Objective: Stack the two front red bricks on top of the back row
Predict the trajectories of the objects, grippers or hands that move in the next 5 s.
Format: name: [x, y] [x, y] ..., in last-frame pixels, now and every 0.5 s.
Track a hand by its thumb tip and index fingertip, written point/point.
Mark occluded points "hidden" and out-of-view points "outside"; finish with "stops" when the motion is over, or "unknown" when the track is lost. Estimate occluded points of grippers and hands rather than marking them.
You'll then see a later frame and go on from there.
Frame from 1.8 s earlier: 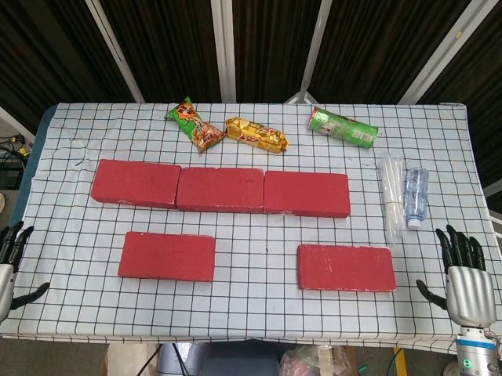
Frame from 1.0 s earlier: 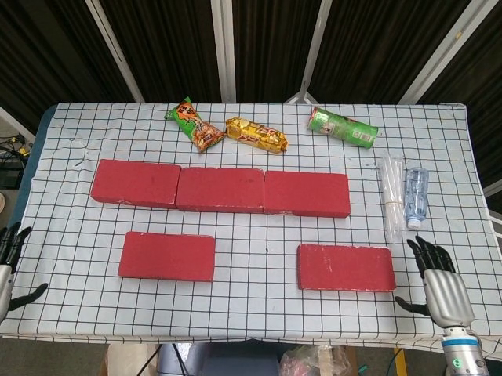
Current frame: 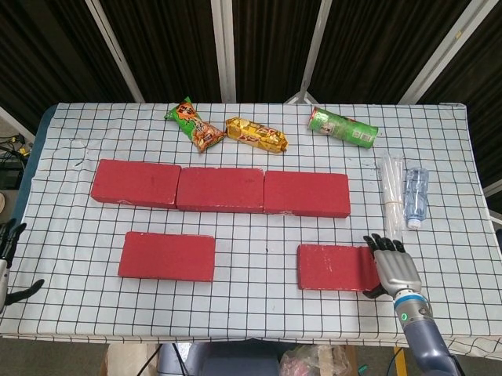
red brick: [346, 268] [346, 268] [346, 268] [346, 268] [346, 268] [346, 261] [337, 223] [295, 195] [264, 189] [254, 184] [257, 179]
left robot hand: [43, 280]/[25, 225] [40, 280]/[21, 224] [39, 279]/[19, 224] [38, 279]/[18, 223] [39, 279]/[18, 224] [38, 279]/[17, 223] [36, 276]/[15, 221] [35, 274]/[14, 219] [33, 272]/[9, 218] [30, 271]/[4, 218] [29, 271]/[1, 219]
right robot hand: [364, 293]/[364, 237] [354, 295]/[352, 240] [349, 294]/[346, 240] [346, 293]/[342, 240] [346, 292]/[342, 241] [347, 284]/[344, 237] [336, 248]/[334, 197] [294, 218]/[293, 168] [264, 210]/[261, 162] [253, 205]/[251, 158] [256, 201]/[255, 153]

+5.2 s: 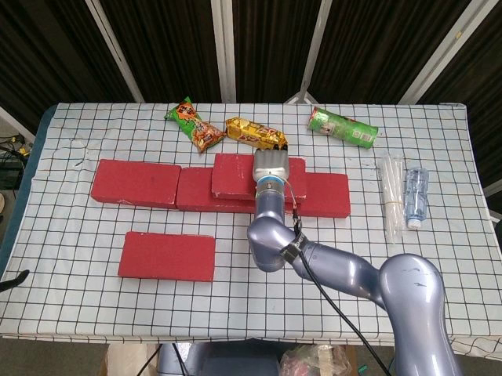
red brick: [259, 178] [260, 180] [263, 181] [264, 183] [265, 183] stops
left robot hand: [28, 271]/[1, 219] [28, 272]/[1, 219] [28, 272]/[1, 219] [28, 272]/[1, 219] [28, 272]/[1, 219] [27, 272]/[0, 219] [27, 272]/[0, 219] [26, 272]/[0, 219] [26, 271]/[2, 219] [35, 273]/[12, 219] [53, 275]/[36, 219]
right robot hand: [258, 199]/[256, 152] [259, 201]/[257, 153] [262, 203]/[260, 155] [264, 204]/[262, 156] [265, 205]/[263, 157] [265, 206]/[264, 158] [265, 207]/[264, 158] [265, 206]/[264, 155] [272, 204]/[272, 151] [313, 202]/[318, 143] [390, 226]/[406, 163]

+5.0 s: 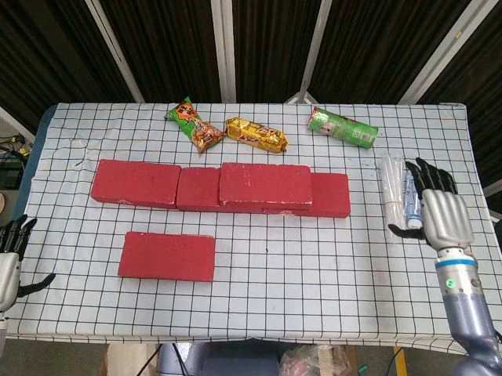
red brick: [168, 256] [168, 256] [168, 256] [168, 256] [168, 256] [168, 256] [168, 256] [168, 256] [168, 255] [164, 246] [150, 221]
left robot hand: [53, 275]/[36, 219] [78, 279]/[64, 224] [110, 278]/[113, 222] [131, 270]/[144, 215] [146, 281]/[162, 229] [155, 280]/[171, 230] [157, 280]/[174, 229] [157, 280]/[173, 233] [158, 278]/[174, 232] [153, 270]/[169, 223] [139, 243]/[158, 195]
right robot hand: [390, 226]/[406, 163] [411, 287]/[434, 230] [412, 296]/[433, 239] [413, 297]/[435, 240] [413, 297]/[435, 240] [414, 298]/[437, 241] [415, 297]/[438, 241] [417, 297]/[441, 242] [419, 296]/[445, 242] [422, 296]/[449, 242] [429, 293]/[460, 240]

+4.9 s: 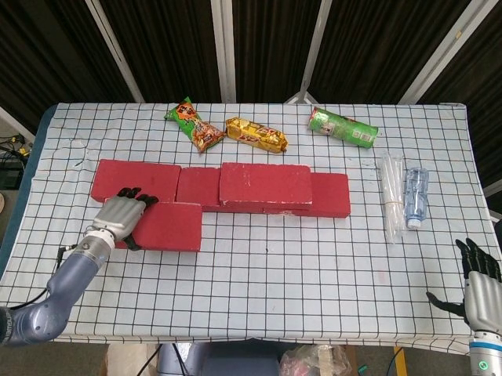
red brick: [151, 226] [147, 200] [143, 183] [145, 178] [157, 178] [164, 180] [169, 180] [172, 180] [175, 180] stops
left robot hand: [139, 248]/[158, 201] [138, 221]/[158, 175] [133, 202]/[153, 159] [135, 195]/[153, 153] [147, 194]/[165, 153] [154, 196]/[172, 155] [159, 196]/[176, 155] [162, 196]/[179, 155] [164, 197]/[182, 156] stops
right robot hand: [428, 294]/[457, 240] [437, 289]/[471, 239] [449, 288]/[489, 240] [447, 286]/[486, 239] [441, 283]/[475, 235] [437, 283]/[470, 233] [438, 283]/[472, 233] [439, 283]/[474, 233] stops

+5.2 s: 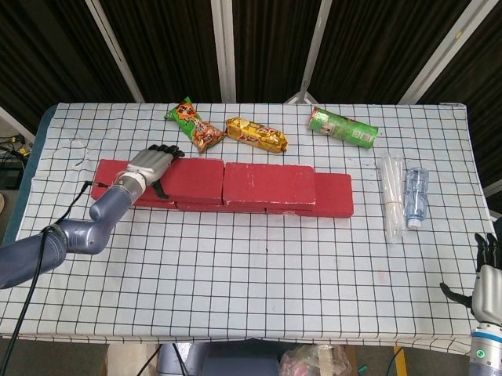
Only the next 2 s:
left robot hand: [167, 197]/[184, 154] [168, 199]/[186, 156] [168, 199]/[185, 154] [143, 212]/[156, 162] [88, 248]/[91, 190]
right robot hand: [441, 284]/[476, 234] [441, 284]/[477, 234] [440, 284]/[476, 234] [431, 285]/[461, 234] [411, 287]/[431, 234]

